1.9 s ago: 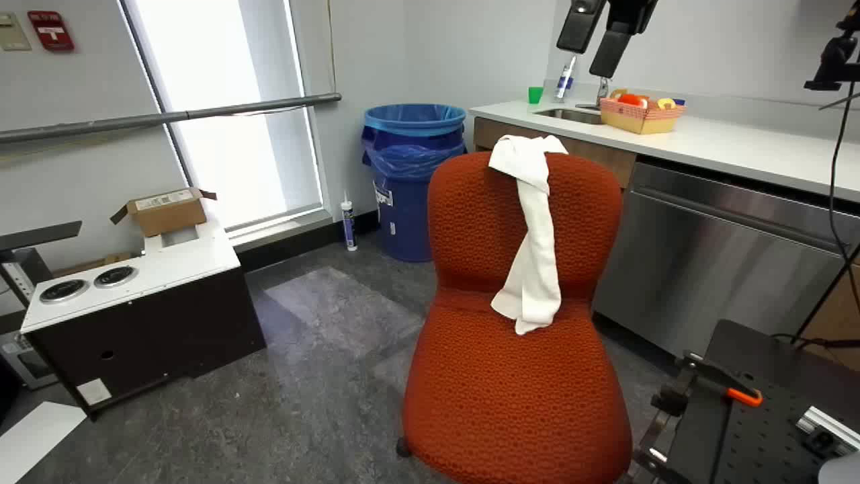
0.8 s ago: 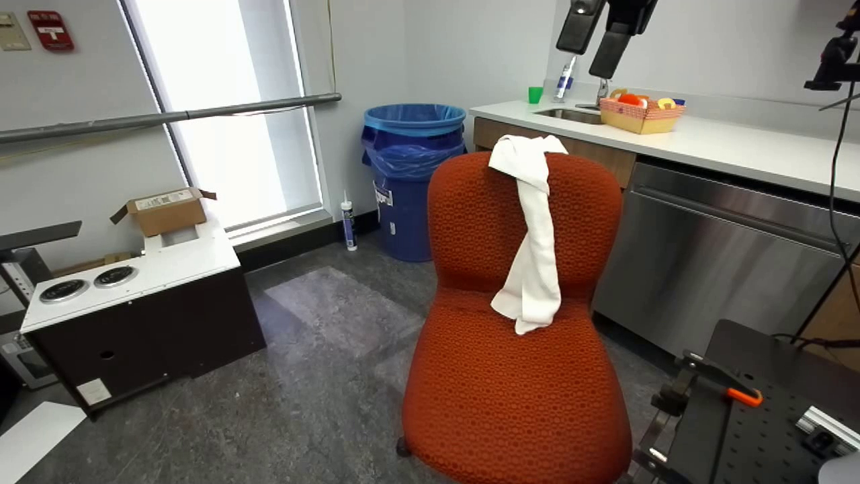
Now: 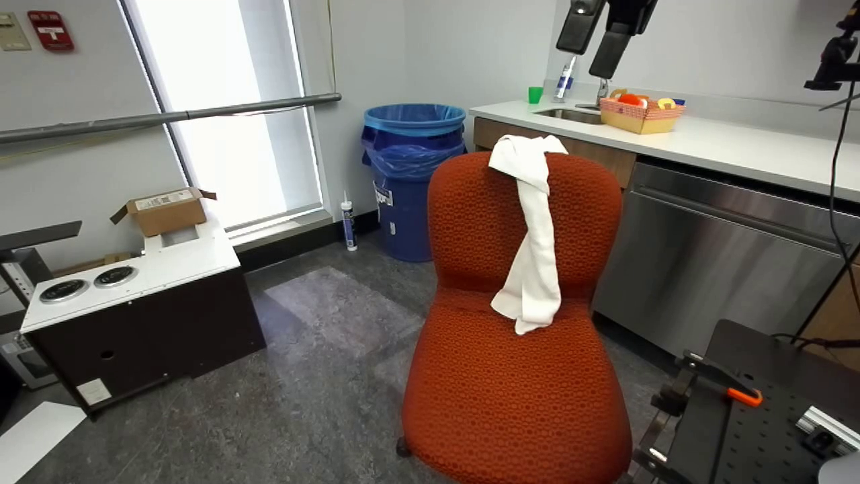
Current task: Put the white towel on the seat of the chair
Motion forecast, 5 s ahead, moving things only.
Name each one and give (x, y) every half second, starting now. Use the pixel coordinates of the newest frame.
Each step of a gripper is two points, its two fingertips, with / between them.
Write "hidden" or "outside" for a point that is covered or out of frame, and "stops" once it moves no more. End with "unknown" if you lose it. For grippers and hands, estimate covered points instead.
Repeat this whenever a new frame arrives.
gripper: (599, 74)/(570, 54) (598, 74)/(565, 56) (585, 70)/(546, 63) (561, 60)/(521, 55) (548, 50)/(509, 45) (549, 55)/(508, 50) (558, 82)/(517, 83) (562, 94)/(523, 96) (558, 110)/(522, 113) (550, 124)/(515, 125) (543, 135)/(510, 134)

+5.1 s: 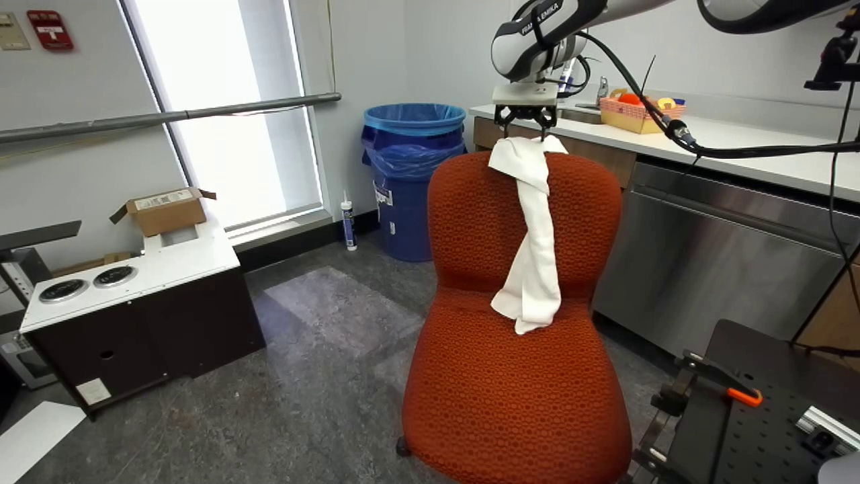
white towel: (533, 234) (533, 234) (532, 235) (531, 235) (531, 235) (531, 235) (531, 235) (530, 234) (524, 230) (520, 226) (517, 222)
gripper: (543, 138)/(510, 136) (538, 145)/(511, 144) (521, 135)/(516, 135) (511, 120)/(510, 120) (519, 118)/(499, 114) (531, 140)/(498, 137) (531, 149)/(502, 150) (518, 148)/(510, 148) (508, 147)/(508, 147) (497, 123)/(497, 123) (520, 140)/(520, 140)

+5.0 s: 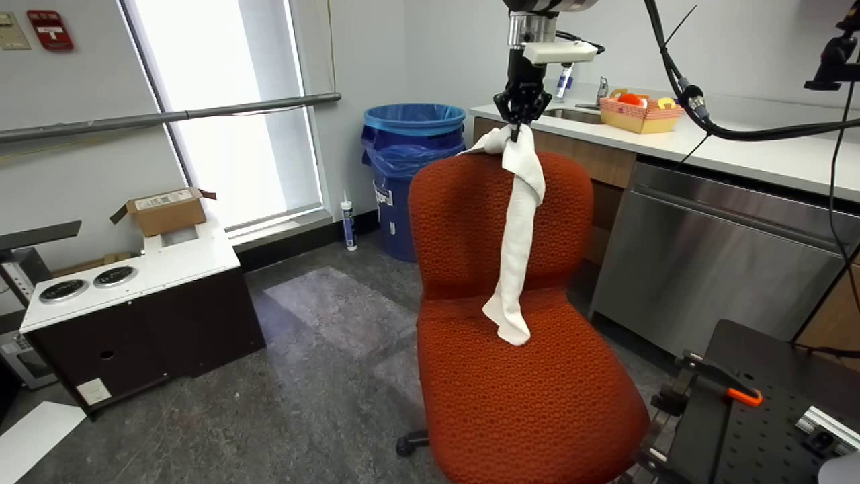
white towel: (517, 222) (523, 225) (525, 226) (525, 224) (524, 222) (524, 221) (524, 223) (524, 225) (525, 239) (532, 289) (542, 338)
gripper: (520, 140)/(520, 140) (536, 169)/(536, 169) (552, 190)/(552, 190) (550, 171)/(550, 171) (556, 167)/(555, 168) (553, 173)/(552, 173) (549, 176)/(549, 176) (549, 175)/(549, 175) (551, 200)/(550, 201) (547, 256)/(547, 256) (549, 290)/(549, 290)

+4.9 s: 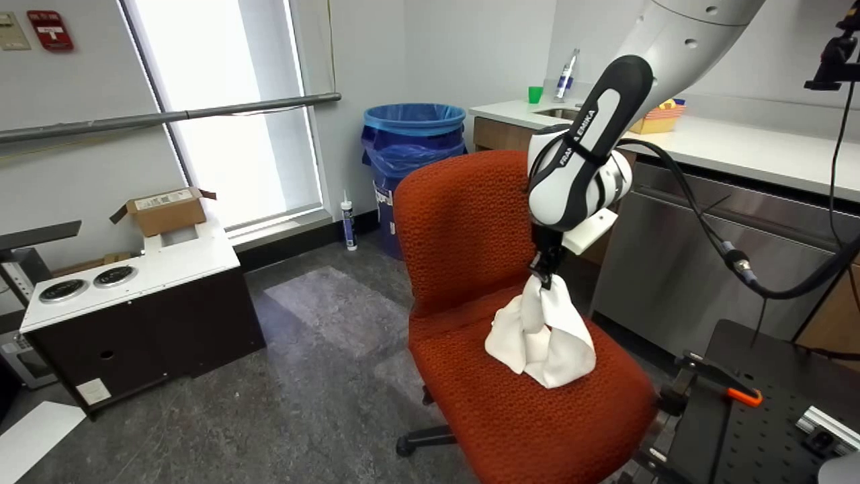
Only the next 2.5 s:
white towel: (542, 337) (543, 341) (544, 343) (544, 343) (550, 351) (556, 359)

